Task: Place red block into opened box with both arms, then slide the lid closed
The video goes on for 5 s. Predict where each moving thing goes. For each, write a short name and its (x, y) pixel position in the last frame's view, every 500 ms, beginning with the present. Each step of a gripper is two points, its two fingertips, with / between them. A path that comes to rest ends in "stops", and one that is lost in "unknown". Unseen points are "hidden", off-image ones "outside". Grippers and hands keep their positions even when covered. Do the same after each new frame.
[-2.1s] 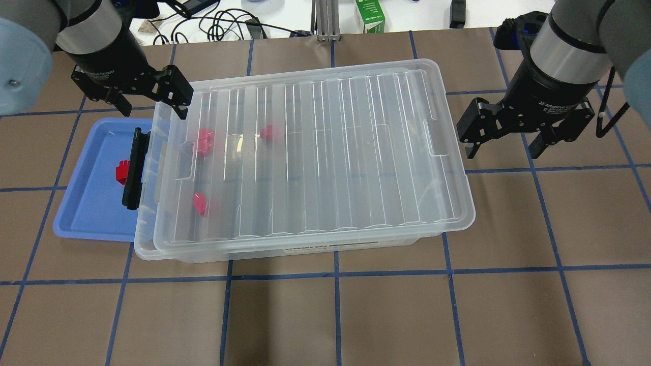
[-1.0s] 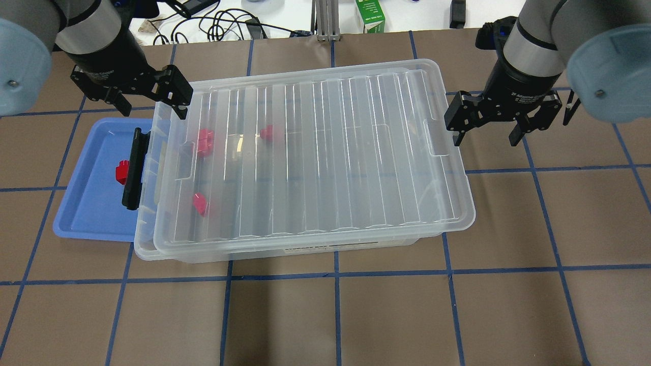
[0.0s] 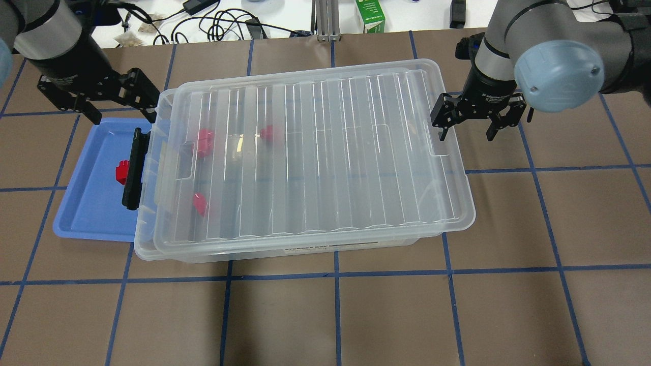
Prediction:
clear plastic lid: (311, 156) (311, 156) (327, 153) (350, 151) (368, 149) (384, 148) (393, 147) stops
red block: (124, 172) (124, 172) (124, 172) (124, 172) (124, 172) (124, 172) (124, 172) (124, 172) (115, 165) (93, 144) (121, 119)
robot's left gripper: (102, 121)/(153, 119) (48, 150)/(92, 141) (66, 163)/(103, 154) (88, 178)/(122, 167) (100, 188)/(133, 176) (101, 185)/(134, 173) (106, 184)/(137, 171) (113, 179)/(135, 169) (111, 168)/(123, 163) (89, 148)/(102, 143) (111, 118)/(126, 115)
robot's right gripper: (443, 137)/(486, 137) (442, 133)/(485, 133) (459, 130)/(501, 131) (480, 127)/(522, 128) (497, 126)/(540, 128) (514, 126)/(557, 127) (523, 120)/(567, 121) (525, 118)/(571, 118) (546, 118)/(600, 119) (558, 125)/(619, 128) (537, 130)/(600, 134)

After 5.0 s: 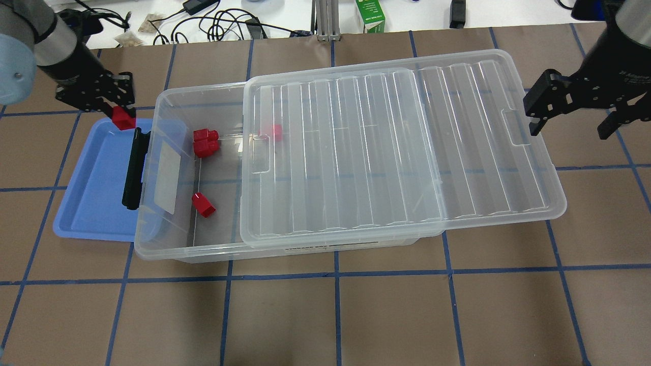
red block: (123, 118) (177, 140) (202, 161) (209, 171) (213, 178) (217, 185) (223, 190) stops
robot's left gripper: (115, 118)/(131, 115) (175, 138)/(190, 136) (198, 159)/(213, 158) (204, 170)/(218, 169) (208, 176)/(222, 175) (212, 184)/(225, 183) (209, 186)/(229, 184) (199, 179)/(232, 176) (182, 153)/(221, 150) (153, 126)/(199, 122) (139, 120)/(189, 116)
robot's right gripper: (535, 131)/(599, 134) (522, 135)/(585, 136) (521, 134)/(584, 136) (513, 136)/(575, 138) (499, 139)/(560, 139) (498, 139)/(559, 138) (499, 139)/(560, 138) (499, 139)/(560, 138) (499, 139)/(560, 138) (503, 137)/(563, 135) (537, 127)/(592, 123)

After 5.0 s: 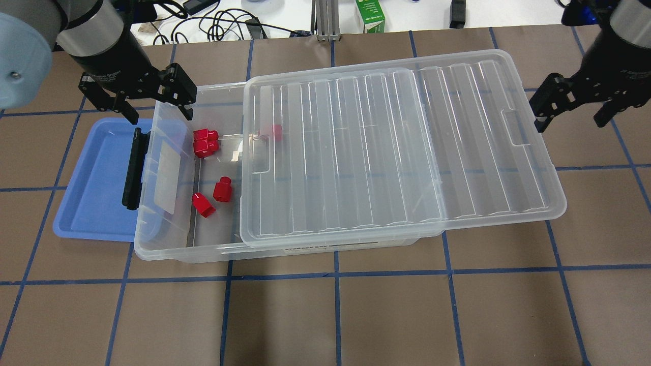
clear plastic lid: (393, 147) (393, 147) (393, 147) (393, 147) (385, 148) (371, 150) (353, 152) (334, 154) (323, 154) (319, 154) (317, 156)
robot's right gripper: (539, 127)/(595, 123) (568, 120)/(616, 112) (557, 119)/(600, 112) (546, 126)/(587, 119) (535, 131)/(576, 125) (514, 130)/(555, 125) (497, 130)/(538, 128) (476, 132)/(517, 130) (468, 132)/(509, 131) (463, 131)/(505, 130) (466, 123)/(508, 122)

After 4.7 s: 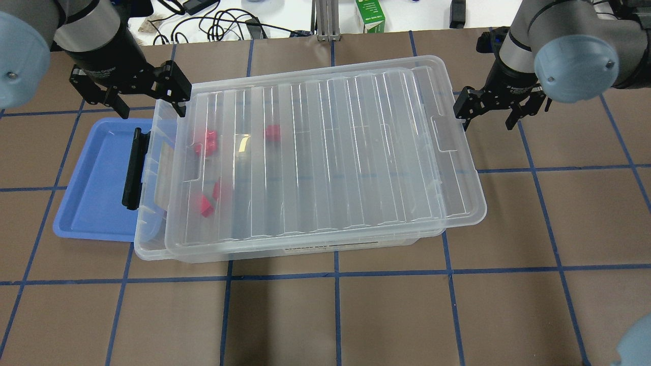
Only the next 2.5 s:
robot's right gripper: (464, 127)/(506, 126) (468, 121)/(512, 120) (467, 124)/(517, 125) (449, 142)/(504, 144) (457, 149)/(513, 151) (458, 149)/(516, 151)

